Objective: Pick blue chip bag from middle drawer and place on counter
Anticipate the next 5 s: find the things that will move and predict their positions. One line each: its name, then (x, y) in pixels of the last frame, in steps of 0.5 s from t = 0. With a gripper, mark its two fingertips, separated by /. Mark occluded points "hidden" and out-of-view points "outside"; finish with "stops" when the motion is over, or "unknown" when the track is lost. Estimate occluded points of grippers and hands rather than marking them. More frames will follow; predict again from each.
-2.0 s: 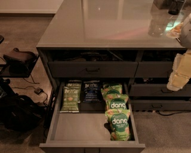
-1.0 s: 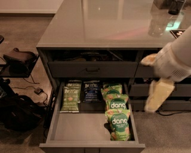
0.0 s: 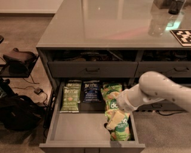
robot gripper: (108, 128)/(108, 96) (101, 126)/(105, 96) (95, 124)/(100, 97) (92, 121)/(96, 96) (89, 113)/(94, 91) (88, 113)/(93, 91) (86, 113)/(92, 91) (85, 110)/(92, 87) (85, 108)/(95, 85) (85, 106)/(95, 86) (84, 105)/(94, 86)

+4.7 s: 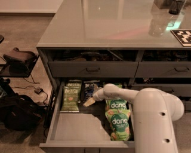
blue chip bag: (92, 91) (92, 91) (92, 91) (92, 91) (93, 91) (93, 91) (94, 91) (95, 92) (95, 95) (93, 98) (90, 98)
robot gripper: (84, 105)/(95, 86) (83, 104)/(94, 86) (84, 104)/(94, 86) (84, 103)/(95, 86) (85, 102)/(94, 87) (86, 100)/(93, 89) (87, 98)/(91, 92) (90, 98)/(93, 93) (93, 103)/(96, 96) (94, 107)/(96, 96) (95, 108)/(95, 95)

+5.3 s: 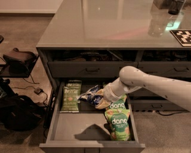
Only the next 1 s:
blue chip bag: (91, 97) (97, 89) (104, 79)
robot gripper: (97, 107)/(97, 94) (101, 100)/(102, 88) (107, 91)/(109, 78)

